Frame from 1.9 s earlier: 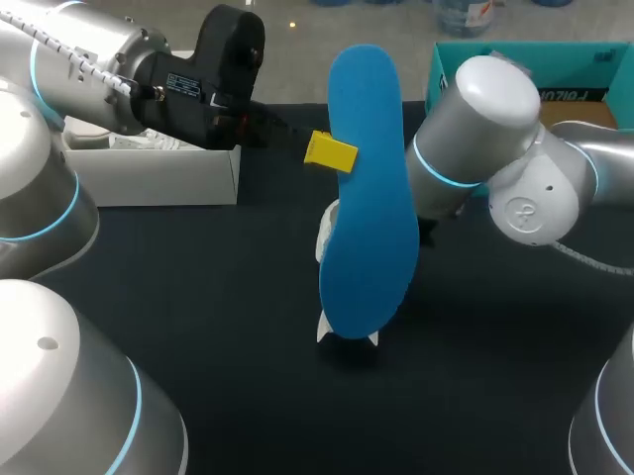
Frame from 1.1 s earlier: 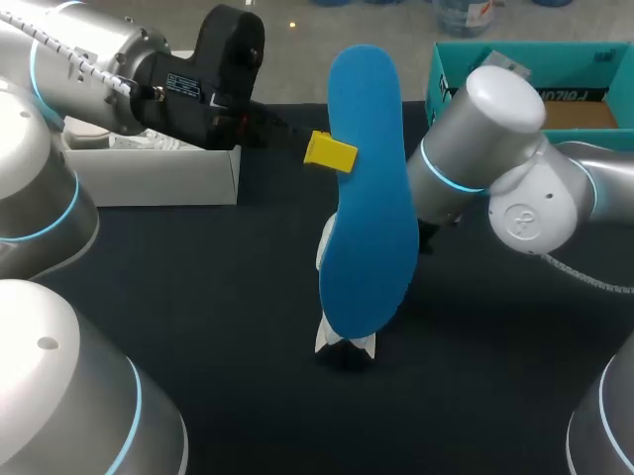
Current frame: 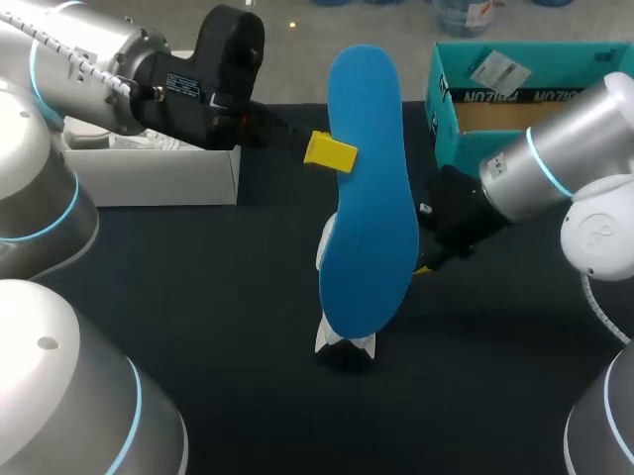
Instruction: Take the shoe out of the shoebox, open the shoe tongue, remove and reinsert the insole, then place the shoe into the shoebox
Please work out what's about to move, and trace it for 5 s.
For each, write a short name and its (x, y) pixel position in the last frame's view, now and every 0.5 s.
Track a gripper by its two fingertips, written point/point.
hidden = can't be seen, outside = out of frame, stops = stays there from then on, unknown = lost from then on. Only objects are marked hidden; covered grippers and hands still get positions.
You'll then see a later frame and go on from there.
blue and black insole: (369, 198) (369, 198) (369, 198) (369, 198) (369, 198) (371, 189) (378, 166) (388, 142) (389, 132) (376, 140) (370, 150)
robot's left gripper: (353, 160)/(352, 160) (353, 160)/(352, 160) (353, 160)/(352, 160) (353, 160)/(352, 160) (353, 160)/(352, 160) (353, 160)/(352, 160) (361, 135)/(361, 136) (377, 120)/(376, 122) (363, 135)/(362, 138) (351, 151)/(350, 154) (353, 168)/(351, 170)
robot's right gripper: (369, 254)/(407, 271) (383, 219)/(405, 245) (427, 205)/(432, 237) (434, 177)/(431, 214) (449, 137)/(440, 183) (434, 121)/(426, 168) stops

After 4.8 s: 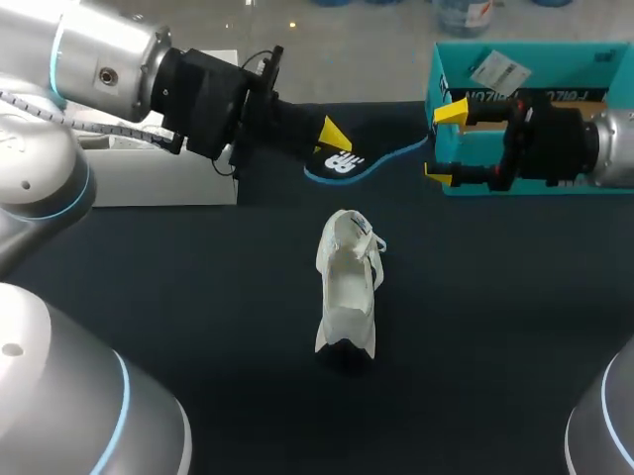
blue and black insole: (369, 144) (371, 159) (383, 164) (401, 164) (406, 157) (407, 161) (403, 168) (399, 173) (394, 177) (384, 179) (374, 179)
robot's left gripper: (349, 150)/(348, 153) (350, 179)/(349, 181) (376, 183)/(375, 185) (395, 181)/(394, 183) (400, 175)/(400, 177) (394, 170)/(380, 190) (379, 128)/(339, 163) (389, 98)/(339, 132) (394, 97)/(338, 122) (395, 97)/(332, 115) (407, 98)/(343, 111)
robot's right gripper: (434, 120)/(426, 166) (434, 119)/(426, 166) (432, 118)/(423, 165) (415, 119)/(410, 148) (410, 136)/(409, 140) (411, 142)/(410, 144) (406, 152)/(406, 154) (400, 156)/(400, 158) (397, 159)/(397, 161) (388, 160)/(388, 163) (377, 161)/(378, 164)

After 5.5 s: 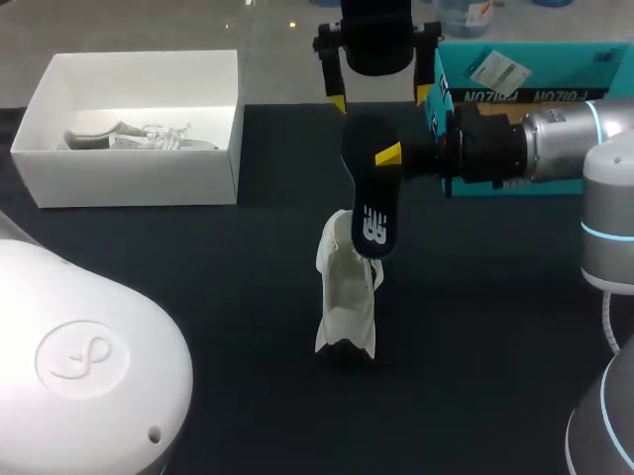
blue and black insole: (372, 181) (373, 182) (376, 183) (380, 183) (381, 183) (382, 182) (385, 178) (387, 167) (387, 162) stops
robot's left gripper: (413, 99)/(348, 107) (415, 99)/(349, 107) (414, 101)/(349, 115) (375, 93)/(318, 121) (353, 115)/(305, 135) (362, 91)/(319, 130) (353, 74)/(327, 127) (339, 90)/(327, 144) (352, 107)/(344, 153) (366, 124)/(364, 149) (375, 133)/(374, 142)
robot's right gripper: (375, 163)/(376, 165) (376, 163)/(376, 166) (377, 162)/(378, 164) (383, 164)/(383, 167) (384, 164)/(384, 167) (384, 163)/(384, 165) (388, 158)/(388, 161) (390, 148)/(390, 150) (390, 141)/(390, 144) (386, 142)/(386, 144) (382, 139)/(382, 142)

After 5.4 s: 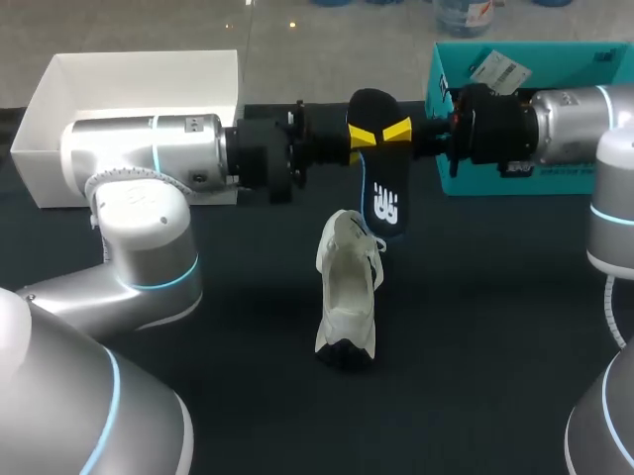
blue and black insole: (380, 160) (370, 161) (360, 161) (358, 159) (356, 156) (355, 155) (355, 156) (345, 184) (335, 211) (321, 245) (327, 287)
robot's left gripper: (374, 142)/(374, 145) (360, 142)/(359, 146) (353, 143)/(352, 146) (349, 139)/(348, 143) (346, 135)/(346, 138) (344, 139)/(344, 142) (346, 137)/(345, 141) (346, 137)/(345, 141) (329, 191)/(328, 195) (313, 224)/(311, 228) (314, 274)/(313, 278)
robot's right gripper: (384, 137)/(384, 144) (429, 152)/(431, 189) (476, 161)/(492, 204) (527, 171)/(555, 217) (537, 187)/(567, 230) (555, 196)/(581, 233) (551, 191)/(578, 229) stops

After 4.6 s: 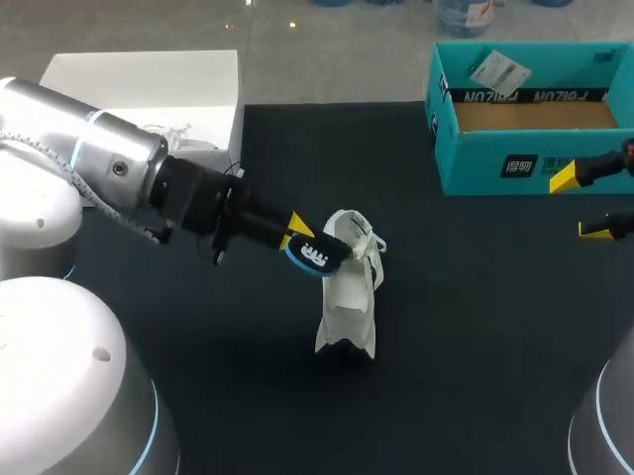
blue and black insole: (319, 253) (329, 295) (344, 294) (338, 290) (332, 286) (329, 282) (325, 283) (322, 284) (324, 290) (325, 288) (339, 289)
robot's left gripper: (312, 236)/(311, 241) (317, 280)/(316, 284) (332, 282)/(331, 286) (332, 286)/(331, 290) (326, 277)/(325, 281) (321, 278)/(320, 282) (323, 281)/(322, 285) (316, 277)/(315, 281) (318, 284)/(316, 288) (321, 283)/(320, 287) (333, 284)/(332, 288)

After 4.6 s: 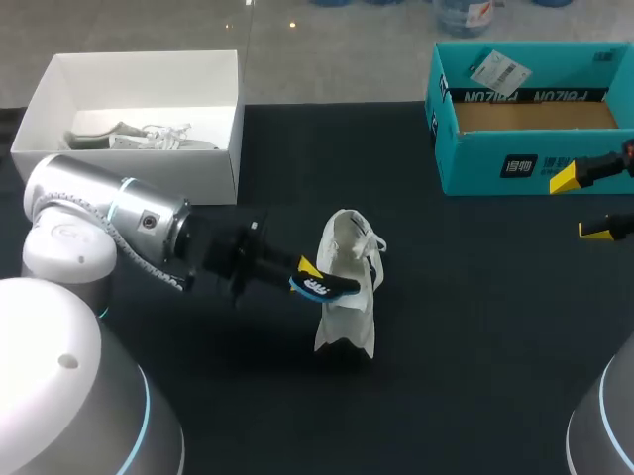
blue and black insole: (325, 287) (343, 289) (356, 293) (362, 294) (362, 295) (367, 299) (366, 288) (359, 283) (359, 290) (355, 282) (359, 278)
robot's left gripper: (321, 280)/(319, 284) (340, 284)/(339, 288) (361, 286)/(360, 290) (356, 290)/(355, 294) (356, 290)/(355, 294) (363, 300)/(361, 303) (362, 288)/(361, 292) (350, 280)/(349, 284) (350, 293)/(350, 297) (347, 290)/(346, 293) (351, 281)/(350, 284)

